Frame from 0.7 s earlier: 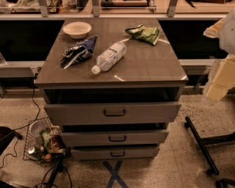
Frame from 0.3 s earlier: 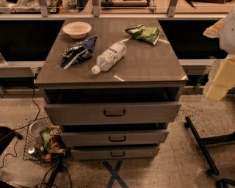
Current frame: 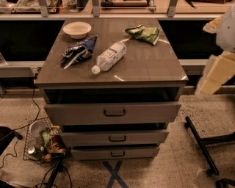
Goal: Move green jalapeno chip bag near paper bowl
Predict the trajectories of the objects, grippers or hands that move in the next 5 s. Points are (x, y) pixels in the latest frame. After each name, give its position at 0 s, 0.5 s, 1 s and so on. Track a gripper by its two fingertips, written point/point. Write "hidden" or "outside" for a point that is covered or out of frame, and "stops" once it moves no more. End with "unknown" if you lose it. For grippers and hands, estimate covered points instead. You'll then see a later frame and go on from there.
robot gripper: (198, 96)/(204, 29) (185, 74)/(206, 15) (174, 52)/(201, 7) (165, 36)/(193, 4) (158, 34)/(184, 6) (150, 31)/(175, 8) (142, 31)/(164, 10) (135, 33)/(156, 13) (131, 35)/(153, 16) (128, 38)/(149, 20) (125, 42)/(146, 23)

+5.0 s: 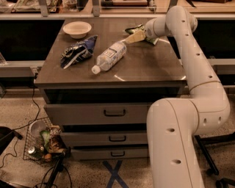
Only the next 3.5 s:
green jalapeno chip bag: (143, 35) (142, 34) (141, 35) (140, 35) (140, 35) (140, 32) (142, 23) (144, 15)
robot gripper: (125, 42)/(146, 23) (128, 41)/(143, 28) (131, 39)/(140, 31) (133, 37)/(137, 33) (133, 37)/(137, 34) (134, 33)/(137, 30) (136, 23)/(140, 20) (138, 14)/(141, 11)

